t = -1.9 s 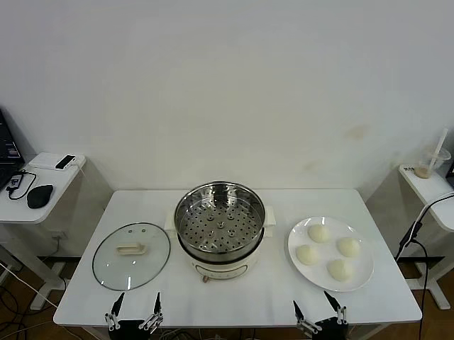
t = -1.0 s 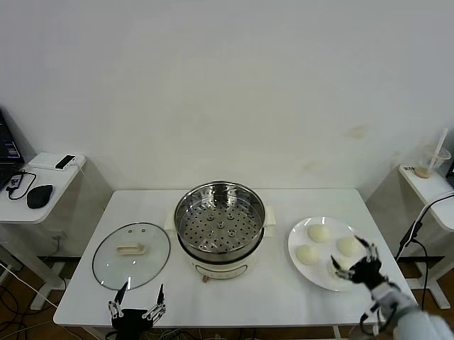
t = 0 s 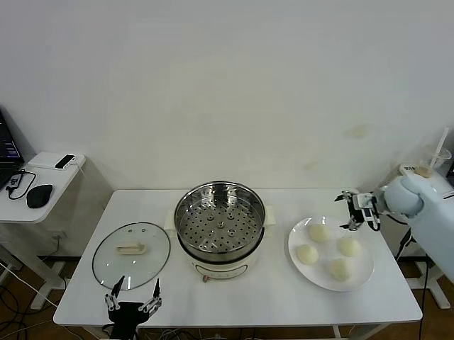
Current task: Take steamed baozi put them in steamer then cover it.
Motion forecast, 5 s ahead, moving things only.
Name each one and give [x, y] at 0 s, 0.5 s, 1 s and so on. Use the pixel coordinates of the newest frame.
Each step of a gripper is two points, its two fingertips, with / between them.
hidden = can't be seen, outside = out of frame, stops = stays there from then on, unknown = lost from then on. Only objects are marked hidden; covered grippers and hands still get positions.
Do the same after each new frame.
white baozi: [319, 233] [319, 233] [319, 233] [320, 229] [322, 219] [316, 209] [275, 199] [233, 190] [220, 197] [217, 203] [216, 204]
robot's left gripper: [123, 278]/[157, 280] [118, 277]/[152, 279] [113, 277]/[148, 278] [112, 277]/[147, 277] [113, 275]/[148, 276] [116, 273]/[151, 274] [113, 274]/[148, 275] [107, 272]/[142, 273] [104, 273]/[140, 274] [104, 271]/[140, 272] [107, 269]/[143, 270]
robot's right gripper: [333, 208]/[339, 233] [325, 219]/[332, 241] [319, 221]/[326, 242] [318, 227]/[323, 243] [322, 220]/[327, 235] [313, 182]/[318, 197] [259, 158]/[266, 174] [220, 182]/[232, 195] [213, 195]/[228, 203] [208, 198]/[227, 206] [220, 180]/[242, 195]

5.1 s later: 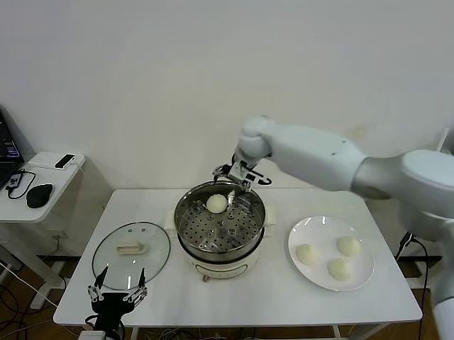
white baozi: [307, 254] [307, 254] [307, 254] [307, 254] [307, 254] [308, 253] [309, 249] [313, 217] [275, 183] [236, 201] [196, 219]
robot's left gripper: [107, 268]/[143, 269] [108, 263]/[143, 266] [109, 262]/[144, 266] [108, 265]/[142, 269] [105, 268]/[139, 271] [103, 269]/[137, 271] [101, 267]/[135, 270] [100, 263]/[135, 266] [96, 259]/[131, 262] [87, 257]/[123, 259] [85, 257]/[122, 258]
robot's right gripper: [228, 177]/[249, 193] [290, 174]/[304, 198] [319, 214]/[330, 239] [317, 237]/[325, 263] [304, 241]/[311, 266] [304, 243]/[309, 264] [309, 238]/[314, 257] [306, 199]/[310, 218] [257, 175]/[261, 195] [212, 196]/[216, 215] [192, 213]/[196, 232]

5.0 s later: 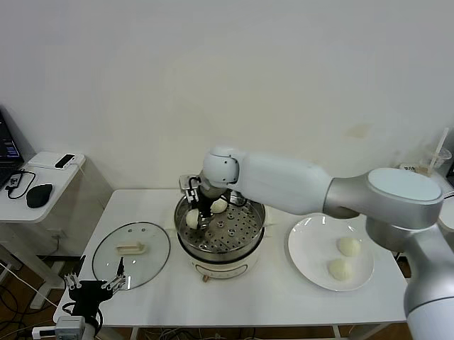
white baozi: [340, 269] [340, 269] [340, 269] [340, 269] [340, 269] [340, 269] [340, 269] [339, 268] [341, 255] [309, 224] [267, 189]
robot's left gripper: [85, 257]/[122, 258] [85, 255]/[122, 256] [87, 253]/[124, 255] [96, 253]/[132, 255] [100, 256]/[135, 259] [99, 259]/[133, 261] [98, 259]/[133, 261] [98, 258]/[132, 260] [96, 256]/[131, 257] [96, 255]/[132, 257] [90, 257]/[126, 258]
robot's right gripper: [192, 213]/[196, 232] [192, 207]/[198, 230] [225, 188]/[236, 212] [301, 203]/[313, 229] [339, 238]/[350, 265] [344, 255]/[354, 281] [342, 256]/[350, 282] [339, 259]/[344, 280] [340, 245]/[345, 263] [322, 194]/[326, 213] [259, 173]/[265, 192]

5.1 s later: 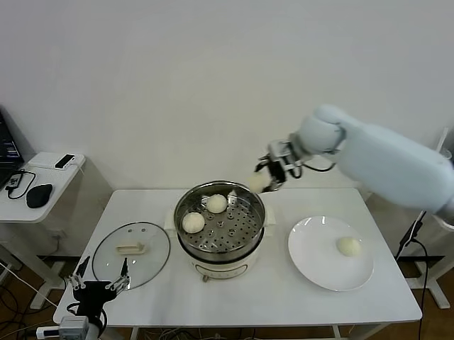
white baozi: [259, 182] [243, 204] [227, 227] [217, 240] stops
robot's left gripper: [89, 257]/[125, 258] [82, 260]/[119, 260] [83, 259]/[119, 259] [82, 258]/[119, 258] [85, 254]/[122, 255] [94, 251]/[130, 253] [97, 252]/[132, 255] stops
robot's right gripper: [246, 179]/[253, 197] [214, 215]/[229, 230] [209, 234]/[227, 245] [210, 220]/[235, 235] [249, 188]/[265, 211] [320, 206]/[329, 232] [358, 230]/[365, 256] [359, 237]/[365, 262] [350, 235]/[354, 259] [350, 236]/[353, 254] [351, 239]/[354, 253]

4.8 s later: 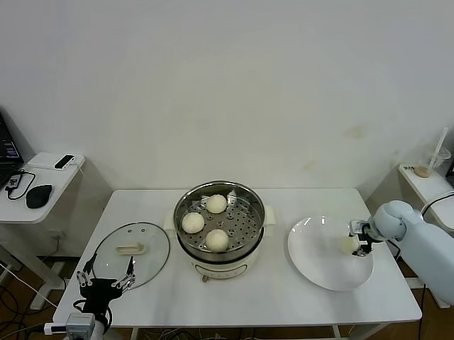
white baozi: [350, 244] [350, 243] [346, 220] [293, 193] [260, 191] [246, 207] [238, 217] stops
robot's left gripper: [96, 255]/[131, 257] [96, 254]/[132, 257] [97, 251]/[133, 254] [95, 253]/[131, 255] [93, 252]/[129, 254] [93, 251]/[128, 254] [93, 252]/[128, 254] [93, 252]/[128, 253] [97, 250]/[132, 252] [96, 251]/[131, 253] [92, 246]/[118, 261]
robot's right gripper: [351, 238]/[353, 254] [353, 237]/[355, 251] [347, 212]/[350, 226] [291, 176]/[293, 192] [245, 187]/[247, 203] [240, 204]/[241, 219] [242, 210]/[243, 226] [244, 193]/[244, 220] [252, 167]/[242, 194] [298, 151]/[271, 166] [380, 214]/[348, 215]

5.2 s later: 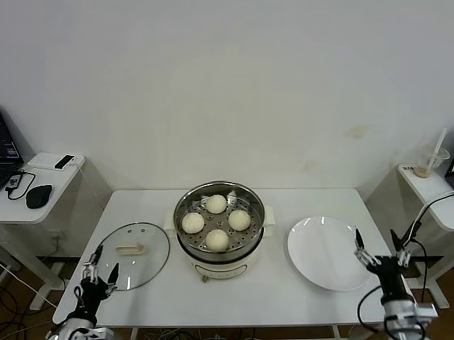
glass lid with cream handle: [131, 256] [131, 256] [131, 255] [130, 251] [129, 251] [123, 250] [110, 246] [102, 239] [135, 221] [175, 214] [197, 217]
robot's left gripper: [102, 246]/[118, 264] [119, 239]/[125, 257] [124, 228]/[127, 246] [125, 228]/[127, 241] [125, 233]/[125, 236] [120, 231]/[120, 232] [106, 224]/[107, 225] [89, 214]/[91, 216] [128, 193]/[129, 195] [167, 189]/[168, 190] [198, 190]/[198, 191]
robot's right gripper: [391, 233]/[359, 230] [403, 261]/[369, 256] [410, 272]/[375, 265] [411, 277]/[376, 270] [405, 278]/[370, 272] [397, 277]/[363, 273] [386, 274]/[352, 271] [376, 272]/[342, 271] [364, 270]/[332, 270] [353, 268]/[321, 270] [338, 269]/[308, 273]

